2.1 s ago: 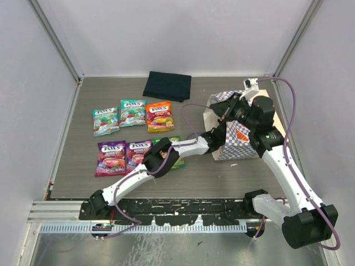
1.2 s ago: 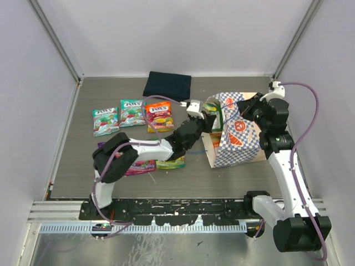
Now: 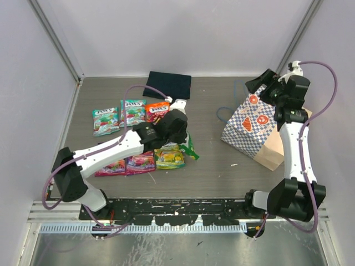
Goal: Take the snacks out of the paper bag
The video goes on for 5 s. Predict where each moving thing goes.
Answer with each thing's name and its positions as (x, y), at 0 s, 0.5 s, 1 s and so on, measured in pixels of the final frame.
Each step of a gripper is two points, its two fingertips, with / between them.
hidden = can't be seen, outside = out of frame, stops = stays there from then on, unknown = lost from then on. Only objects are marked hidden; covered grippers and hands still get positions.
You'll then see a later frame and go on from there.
green Fox's candy packet: (187, 144) (184, 130) (181, 122) (185, 126) (192, 143) (197, 171) (202, 159) (197, 150) stops
robot's left gripper: (184, 134)/(185, 134) (171, 108)/(172, 107) (180, 113)/(181, 112) (179, 112)/(179, 112) (151, 116)/(167, 113) (120, 121)/(141, 121) (122, 127)/(144, 128) (124, 129)/(145, 130) (131, 134)/(150, 135) (139, 134)/(157, 134) (139, 136)/(157, 136)
robot's right gripper: (246, 83)/(260, 91) (209, 112)/(223, 104) (182, 132)/(187, 121) (183, 128)/(183, 128) (195, 122)/(195, 122) (196, 155)/(196, 155) (202, 145)/(202, 145) (195, 135)/(195, 135) (191, 120)/(206, 114) (192, 151)/(192, 151) (189, 159)/(189, 159)

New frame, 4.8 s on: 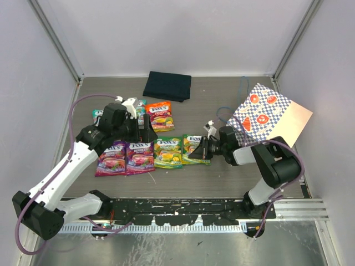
robot's left gripper: (139, 136)/(157, 136) (140, 137)/(157, 137) (141, 137)/(158, 137) (141, 137)/(158, 138) (141, 138)/(158, 139) (141, 139)/(158, 140) (141, 141)/(158, 141) (140, 141)/(158, 142) (142, 141)/(159, 142) (150, 132)/(167, 133) (150, 132)/(167, 134)
robot's right gripper: (189, 156)/(189, 156) (189, 147)/(189, 147) (189, 147)/(189, 147) (190, 147)/(191, 147) (193, 144)/(198, 143) (192, 155)/(199, 152) (192, 149)/(208, 144) (193, 154)/(208, 150) (191, 145)/(208, 140) (216, 100)/(236, 102) (225, 89)/(240, 91)

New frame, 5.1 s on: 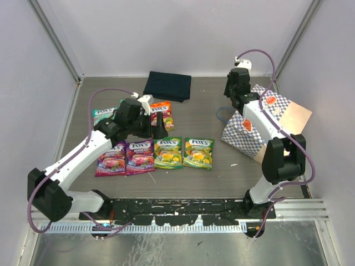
checkered paper bag: (266, 127) (246, 116) (222, 121) (220, 139) (230, 136) (232, 142) (231, 140) (231, 138) (231, 137) (230, 137) (227, 140)
orange Fox's candy packet: hidden hidden (216, 128) (217, 149) (227, 145) hidden hidden hidden hidden (227, 140) hidden
robot's left gripper: (150, 132)/(168, 134) (163, 131)/(181, 136) (170, 108)/(189, 113) (184, 131)/(201, 140) (210, 132)/(224, 138) (223, 140)/(237, 141) (222, 152)/(239, 150) (239, 157)/(248, 156) (225, 142)/(225, 142) (208, 116)/(209, 116) (210, 138)/(212, 138)
robot's right gripper: (229, 88)/(233, 89) (230, 75)/(230, 75) (236, 82)/(236, 82) (236, 92)/(236, 92) (245, 96)/(245, 96) (242, 102)/(242, 102) (238, 101)/(238, 101) (233, 103)/(233, 103) (242, 100)/(242, 100) (241, 99)/(241, 99) (220, 118)/(239, 118)

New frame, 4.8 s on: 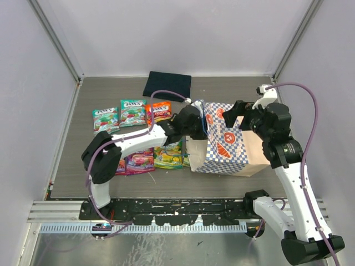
checkered paper bag: (227, 139) (225, 140) (223, 142) (225, 142) (228, 144) (230, 144) (230, 145) (230, 146) (232, 145) (237, 141) (236, 139)
robot's left gripper: (211, 136)/(213, 136) (181, 132)/(183, 131) (165, 134)/(167, 133) (164, 135)/(166, 134) (180, 138)/(182, 138) (210, 146)/(214, 145) (213, 154)/(223, 147) (222, 149)/(227, 145) (207, 140)/(207, 140) (209, 126)/(216, 123) (224, 145)/(238, 140)
robot's right gripper: (224, 113)/(243, 113) (189, 141)/(209, 134) (179, 147)/(197, 138) (200, 138)/(201, 137) (218, 141)/(218, 141) (215, 144)/(215, 144) (212, 145)/(212, 144) (213, 146)/(213, 146) (217, 142)/(217, 142) (223, 135)/(224, 135) (220, 134)/(221, 134)

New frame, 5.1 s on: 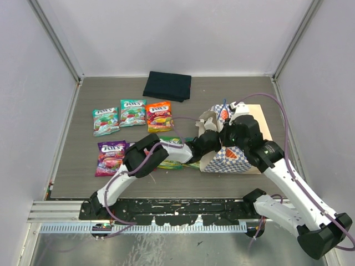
checkered paper bag: (235, 139) (238, 141) (229, 138) (223, 137) (227, 123) (227, 99) (240, 83) (259, 70) (262, 73) stops
orange Fox's candy packet: hidden hidden hidden (209, 127) (182, 119) (156, 109) (164, 107) (172, 108) (178, 111) (185, 116) (191, 123)
robot's left gripper: (229, 144)/(242, 140) (239, 145)/(247, 144) (220, 139)/(221, 139) (206, 120)/(206, 120) (181, 115)/(181, 115) (149, 106)/(149, 106) (161, 96)/(161, 96) (173, 99)/(174, 99) (177, 99)/(178, 99) (185, 102)/(192, 106) (174, 104)/(193, 111)
robot's right gripper: (219, 134)/(219, 134) (223, 135)/(223, 135) (222, 129)/(223, 129) (216, 131)/(216, 131) (232, 121)/(232, 121) (234, 73)/(234, 73) (262, 90)/(262, 90) (281, 60)/(281, 60) (279, 64)/(295, 68) (294, 54)/(315, 64) (243, 77)/(264, 82)

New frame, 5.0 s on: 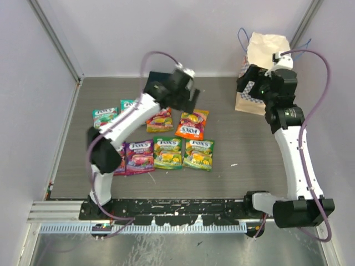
orange Fox's candy packet: (192, 124) (192, 124) (192, 124) (192, 124) (193, 124) (197, 120) (197, 123) (198, 123) (199, 122) (195, 120) (191, 115)
robot's left gripper: (172, 103)/(191, 109) (142, 102)/(160, 99) (184, 126)/(187, 126) (189, 133)/(191, 133) (186, 136)/(188, 136) (186, 122)/(188, 121) (189, 111)/(193, 111) (175, 99)/(185, 98) (185, 123)/(190, 122) (181, 116)/(186, 116) (174, 110)/(183, 110)
robot's right gripper: (240, 79)/(260, 85) (196, 120)/(212, 120) (202, 103)/(210, 103) (203, 112)/(210, 113) (205, 118)/(205, 118) (210, 124)/(210, 124) (189, 135)/(201, 138) (202, 117)/(216, 119) (206, 125)/(211, 127) (198, 125)/(202, 126) (192, 120)/(198, 122)

